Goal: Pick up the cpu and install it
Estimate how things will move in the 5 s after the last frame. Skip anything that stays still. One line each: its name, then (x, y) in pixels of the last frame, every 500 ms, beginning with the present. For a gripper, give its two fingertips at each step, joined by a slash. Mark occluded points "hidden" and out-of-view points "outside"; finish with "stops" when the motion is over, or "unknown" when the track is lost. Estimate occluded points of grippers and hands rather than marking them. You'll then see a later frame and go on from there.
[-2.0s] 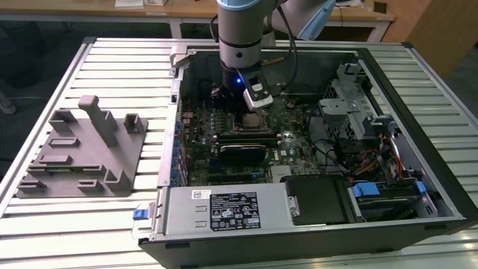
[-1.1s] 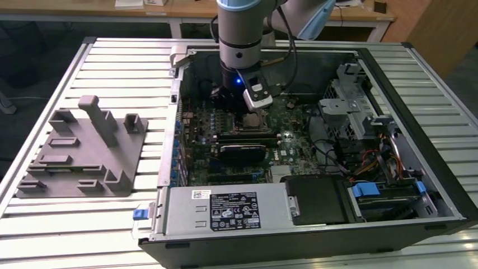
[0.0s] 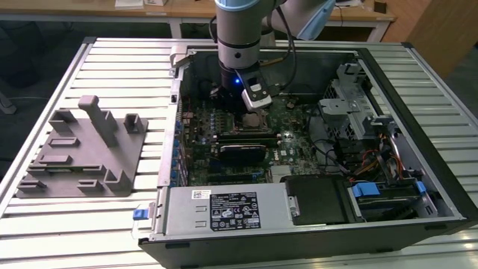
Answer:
gripper: (238, 122)/(237, 122) (237, 122)/(237, 122) (238, 121)/(237, 121) (238, 118)/(237, 118) (238, 115)/(238, 115) (238, 114)/(238, 114) (240, 114)/(240, 114) (247, 114)/(247, 114) (251, 114)/(250, 114) stops

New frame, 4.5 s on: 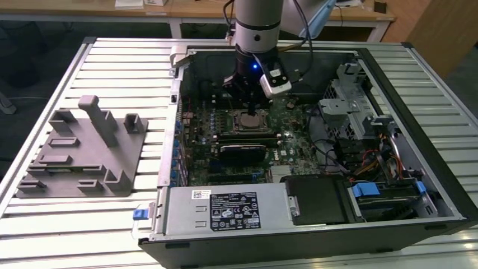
gripper: (251, 113)/(251, 113) (251, 112)/(251, 112) (251, 112)/(251, 112) (251, 112)/(251, 112) (251, 110)/(251, 110) (251, 109)/(251, 109) (251, 109)/(251, 109) (244, 109)/(244, 109) (235, 109)/(235, 109) (226, 110)/(226, 110) (221, 109)/(220, 109)

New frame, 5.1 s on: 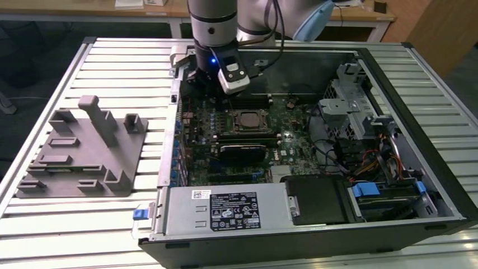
thin metal socket lever: (230, 103) (230, 103) (230, 103) (230, 103) (230, 103) (232, 102) (234, 101) (241, 103) (246, 105) stops
gripper: (220, 108)/(220, 108) (219, 103)/(219, 103) (219, 99)/(218, 99) (219, 98)/(219, 98) (220, 97)/(220, 97) (225, 97)/(225, 97) (231, 97)/(230, 97) (233, 97)/(233, 97) (234, 97)/(234, 97) (239, 97)/(238, 97) (241, 98)/(241, 98)

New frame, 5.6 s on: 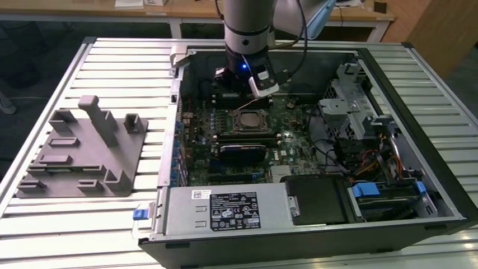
gripper: (243, 100)/(243, 100) (245, 102)/(244, 102) (245, 103)/(245, 103) (246, 103)/(246, 103) (247, 102)/(247, 102) (247, 103)/(247, 103) (249, 103)/(249, 103) (251, 103)/(251, 103) stops

